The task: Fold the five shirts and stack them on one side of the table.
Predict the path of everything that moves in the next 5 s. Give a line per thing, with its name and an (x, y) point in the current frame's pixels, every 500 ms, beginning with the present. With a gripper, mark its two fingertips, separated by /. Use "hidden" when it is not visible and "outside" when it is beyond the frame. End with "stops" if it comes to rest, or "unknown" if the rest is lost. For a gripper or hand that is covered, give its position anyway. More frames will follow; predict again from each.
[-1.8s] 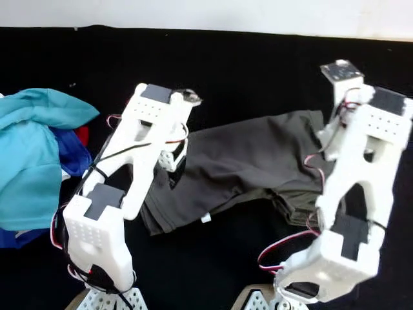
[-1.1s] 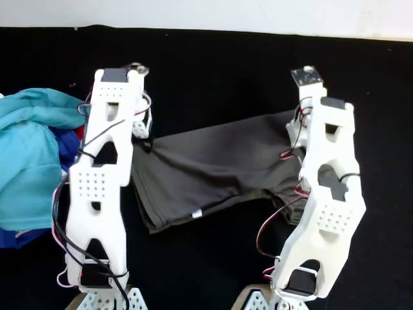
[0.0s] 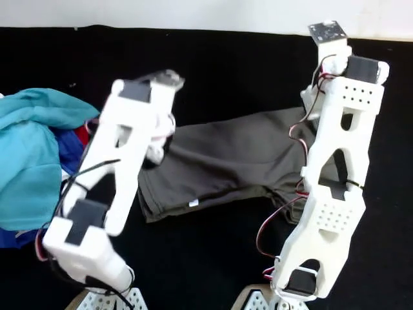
left gripper: (153, 167)/(141, 165) (150, 208)/(141, 204) (138, 200)/(131, 196) (149, 173)/(141, 172) (149, 172)/(142, 170) (150, 172)/(143, 170) (150, 172)/(143, 170) (150, 172)/(143, 170) (150, 172)/(143, 170) (146, 190)/(138, 186) (150, 200)/(142, 197)
right gripper: (314, 126)/(321, 128) (316, 163)/(323, 165) (296, 206)/(304, 208) (292, 208)/(300, 209) (286, 207)/(293, 207) (284, 210)/(292, 211) (290, 208)/(298, 209) (298, 205)/(306, 207) (312, 198)/(320, 201) (321, 165)/(329, 168) (312, 140)/(320, 142)

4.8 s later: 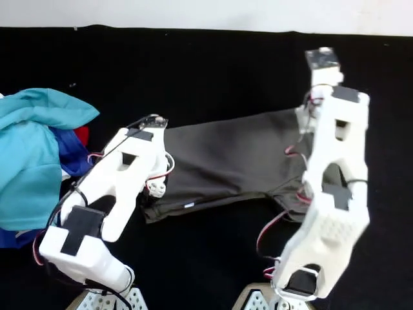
left gripper: (149, 208)/(141, 204) (151, 189)/(143, 185) (152, 169)/(145, 166) (154, 153)/(147, 151) stops
right gripper: (308, 141)/(316, 143) (318, 138)/(326, 140) (328, 134)/(336, 137) (334, 143)/(342, 147) (327, 202)/(335, 206) (319, 212)/(327, 215) (312, 210)/(322, 213) (316, 209)/(328, 210) (320, 209)/(334, 207) (321, 210)/(338, 204) (310, 216)/(329, 205)

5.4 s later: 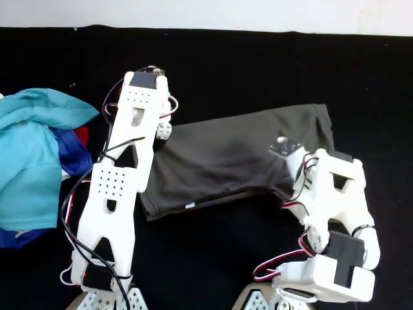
dark grey shirt: (243, 161) (243, 160) (239, 157) (238, 155) (240, 157) (240, 157) (240, 157) (239, 157) stops
left gripper: (155, 151)/(148, 149) (155, 151)/(148, 149) (155, 151)/(148, 149) (155, 151)/(148, 149) (156, 151)/(149, 149) (159, 159)/(152, 156) (161, 172)/(153, 169) (157, 176)/(150, 172) (154, 179)/(146, 176) stops
right gripper: (305, 223)/(321, 212) (316, 207)/(323, 203) (316, 177)/(323, 174) (316, 148)/(323, 146) (318, 137)/(327, 138) (316, 165)/(329, 165) (307, 196)/(322, 196) (300, 202)/(316, 200) (293, 209)/(309, 204) (294, 205)/(305, 201) (301, 187)/(308, 185)

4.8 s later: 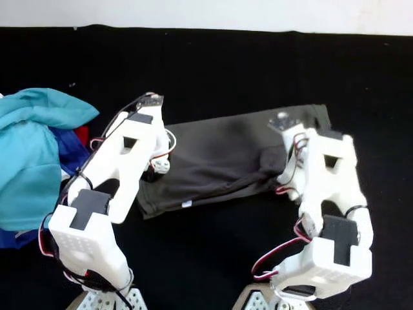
right gripper: (297, 198)/(305, 196) (307, 170)/(314, 168) (310, 143)/(320, 142) (309, 178)/(323, 176) (303, 200)/(316, 201) (313, 178)/(321, 179) (316, 159)/(323, 160) (316, 141)/(323, 143) (320, 141)/(332, 143) (295, 158)/(306, 159) (271, 164)/(281, 163)

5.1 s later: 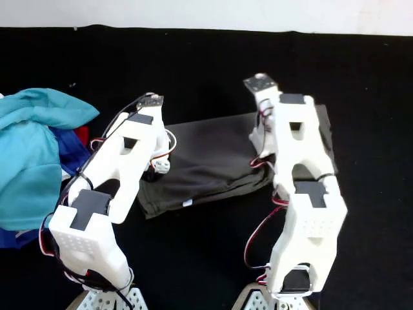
dark grey shirt: (235, 155) (235, 155) (235, 155) (235, 155) (235, 155) (235, 155) (235, 155) (235, 155) (235, 155) (216, 157) (192, 154)
left gripper: (153, 181)/(145, 178) (153, 181)/(145, 178) (153, 181)/(145, 178) (153, 181)/(145, 178) (153, 181)/(145, 178) (153, 181)/(145, 178) (153, 180)/(138, 178) (152, 177)/(126, 177) (155, 183)/(128, 182) (129, 172)/(123, 171) (107, 154)/(101, 154)
right gripper: (267, 163)/(277, 161) (283, 156)/(294, 156) (276, 169)/(286, 169) (268, 166)/(277, 165) (269, 161)/(279, 160) (275, 152)/(286, 152) (266, 178)/(277, 178) (265, 190)/(274, 190) (265, 190)/(274, 190) (268, 189)/(277, 189) (295, 192)/(303, 196)

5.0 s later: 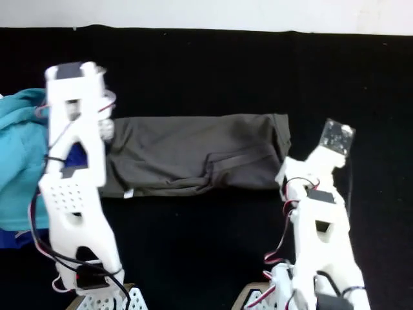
dark grey shirt: (192, 154) (227, 153) (239, 152) stops
left gripper: (107, 154)/(101, 154) (202, 142)/(196, 139) (252, 146)/(243, 141) (262, 152)/(238, 139) (256, 151)/(239, 141) (250, 150)/(240, 144) (251, 158)/(245, 154) (262, 180)/(257, 176) (239, 155)/(233, 151) (254, 145)/(237, 137) (274, 141)/(248, 130)
right gripper: (295, 192)/(303, 196) (319, 193)/(326, 199) (320, 193)/(327, 199) (318, 192)/(325, 198) (318, 192)/(325, 198) (319, 192)/(326, 198) (321, 192)/(328, 198) (326, 193)/(333, 199) stops

